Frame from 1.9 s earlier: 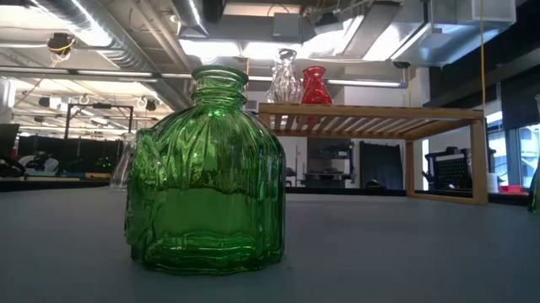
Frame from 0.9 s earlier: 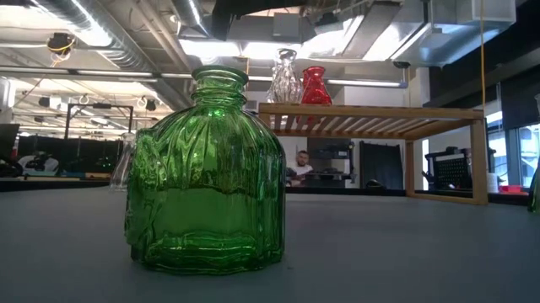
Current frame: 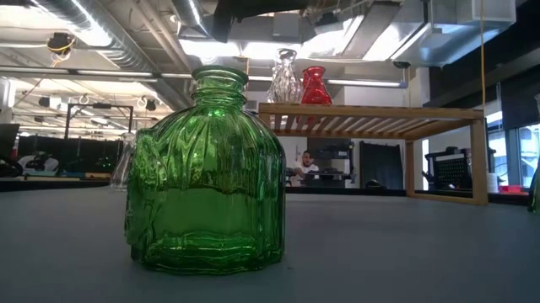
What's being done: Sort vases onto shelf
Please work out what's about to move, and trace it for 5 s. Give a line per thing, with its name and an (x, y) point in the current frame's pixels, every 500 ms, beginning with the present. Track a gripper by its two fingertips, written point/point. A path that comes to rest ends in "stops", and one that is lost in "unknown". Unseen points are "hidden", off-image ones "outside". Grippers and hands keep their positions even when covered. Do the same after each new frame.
robot's left gripper: (310, 1)/outside outside outside outside outside stops

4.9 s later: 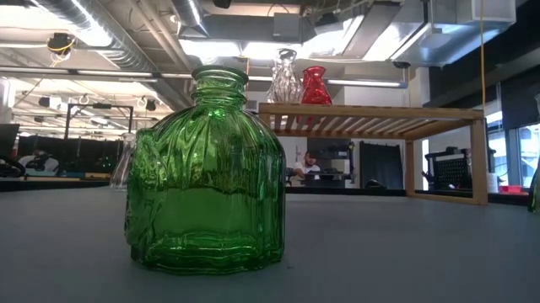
tall red ribbed vase: hidden (521, 57) (409, 38) (341, 45) (337, 73) (327, 77) (323, 77) (319, 79) (320, 79) (327, 77) (336, 74)
robot's right gripper: outside outside outside (358, 20)/(358, 20) (348, 44)/(348, 44) (339, 45)/(340, 46) (328, 50)/(330, 52) (328, 50)/(330, 53) (332, 51)/(332, 52) (345, 42)/(345, 42) (345, 43)/(345, 44)

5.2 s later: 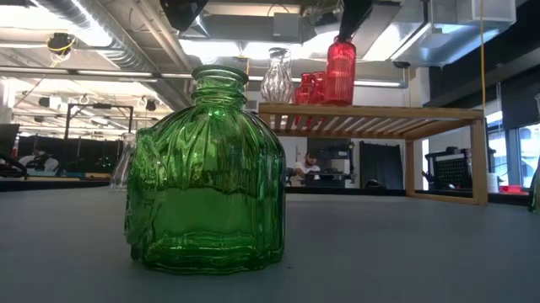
tall red ribbed vase: (340, 72) (337, 73) (334, 75) (335, 74) (332, 74) (321, 74) stops
robot's right gripper: (341, 42)/(342, 44) (334, 44)/(335, 47) (327, 46)/(329, 48) (333, 48)/(333, 48) (330, 47)/(330, 48) (324, 46)/(324, 47) (324, 46)/(324, 46) (326, 44)/(326, 44) (322, 48)/(322, 48) (320, 43)/(322, 44) outside/(359, 4)

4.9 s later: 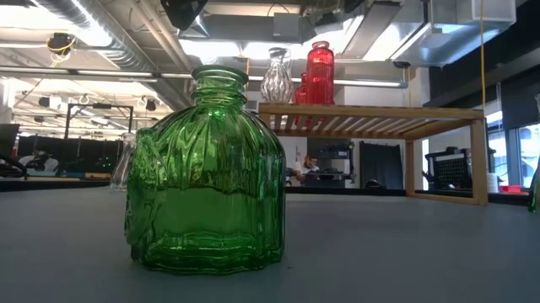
smooth clear carafe vase: (538, 146) (538, 146) (538, 146) (538, 146) (538, 146) (538, 146) (538, 144) (508, 104) (468, 65) (474, 106) (456, 120)
robot's right gripper: (346, 8)/(346, 13) outside outside outside outside outside outside (538, 56)/(538, 57) outside (497, 57)/(496, 57) (477, 64)/(475, 65)

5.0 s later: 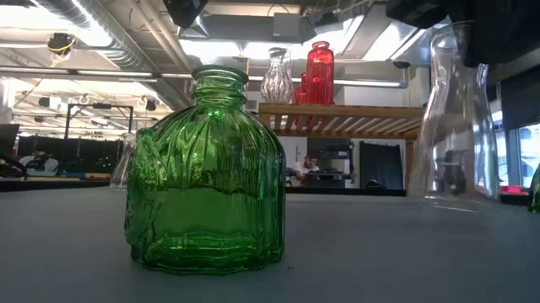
smooth clear carafe vase: (456, 120) (478, 135) (479, 135) (479, 135) (479, 135) (471, 123) (428, 67) (386, 42) (365, 62) (344, 82) (337, 87)
robot's left gripper: outside outside outside outside outside outside outside outside outside (266, 26)/(265, 12) (267, 27)/(266, 13)
robot's right gripper: (477, 64)/(475, 65) (496, 54)/(461, 68) outside/(450, 17) outside/(490, 53) (505, 67)/(440, 97) (459, 68)/(430, 84) (420, 3)/(405, 18) outside (351, 24)/(356, 28) (332, 68)/(337, 72) (326, 78)/(331, 81)

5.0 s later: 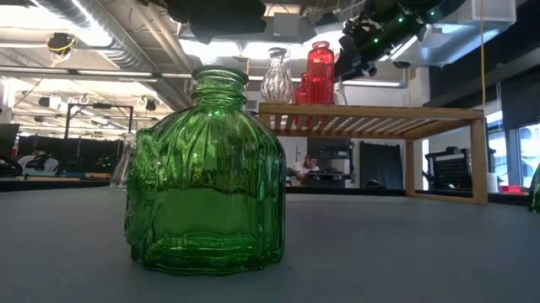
robot's left gripper: (267, 27)/(266, 13) (267, 27)/(265, 13) (267, 27)/(265, 13) (266, 27)/(265, 12) (261, 26)/(258, 6) (252, 11)/outside (252, 11)/outside (253, 15)/outside (253, 16)/outside (253, 19)/outside (253, 20)/outside
robot's right gripper: (326, 78)/(331, 81) (326, 74)/(333, 78) (346, 42)/(352, 47) (368, 11)/(368, 24) (432, 2)/(424, 25) outside outside outside outside outside (524, 23)/(516, 28)

